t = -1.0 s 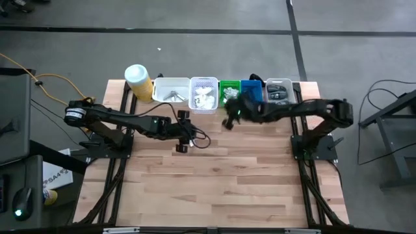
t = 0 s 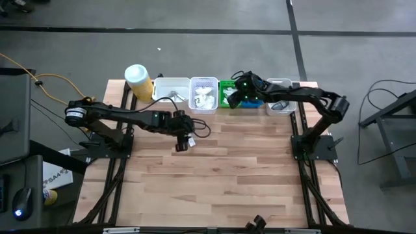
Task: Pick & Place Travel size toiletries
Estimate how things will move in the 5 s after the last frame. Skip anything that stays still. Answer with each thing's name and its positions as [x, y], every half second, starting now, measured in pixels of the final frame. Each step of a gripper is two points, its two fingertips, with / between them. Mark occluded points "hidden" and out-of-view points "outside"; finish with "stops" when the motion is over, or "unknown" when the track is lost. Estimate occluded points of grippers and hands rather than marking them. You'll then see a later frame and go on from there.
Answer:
small white toiletry packet: [191, 141] [192, 142] hidden hidden hidden hidden [202, 137] [210, 138] [213, 139] [214, 140] hidden
robot's left gripper: [190, 128]/[191, 136] [192, 140]/[191, 148] [193, 142]/[194, 149] [193, 140]/[193, 147] [193, 140]/[194, 146] [192, 142]/[192, 142] [201, 143]/[201, 143] [210, 141]/[210, 141] [212, 143]/[212, 143] [209, 141]/[209, 141] [203, 134]/[202, 141]
robot's right gripper: [229, 97]/[234, 94] [226, 104]/[231, 100] [227, 104]/[231, 100] [227, 105]/[231, 101] [227, 107]/[231, 102] [223, 117]/[226, 111] [212, 142]/[211, 134] [212, 146]/[211, 137] [212, 140]/[212, 137] [213, 141]/[213, 141] [215, 140]/[215, 140]

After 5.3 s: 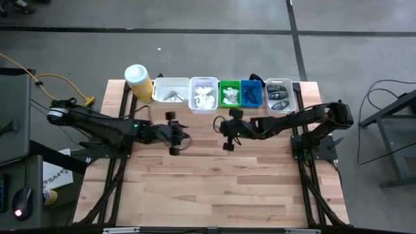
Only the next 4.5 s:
robot's left gripper: [189, 128]/[190, 135] [171, 125]/[172, 130] [164, 124]/[165, 128] [164, 128]/[165, 131] [165, 130]/[165, 134] [166, 132]/[166, 135] [166, 133]/[166, 136] [163, 124]/[163, 127] stops
robot's right gripper: [218, 129]/[218, 129] [224, 94]/[224, 94] [222, 83]/[222, 83] [221, 82]/[221, 82] [230, 91]/[230, 91] [228, 99]/[233, 95] [217, 123]/[220, 118] [241, 127]/[241, 121] [245, 130]/[247, 124] [246, 131]/[247, 125]

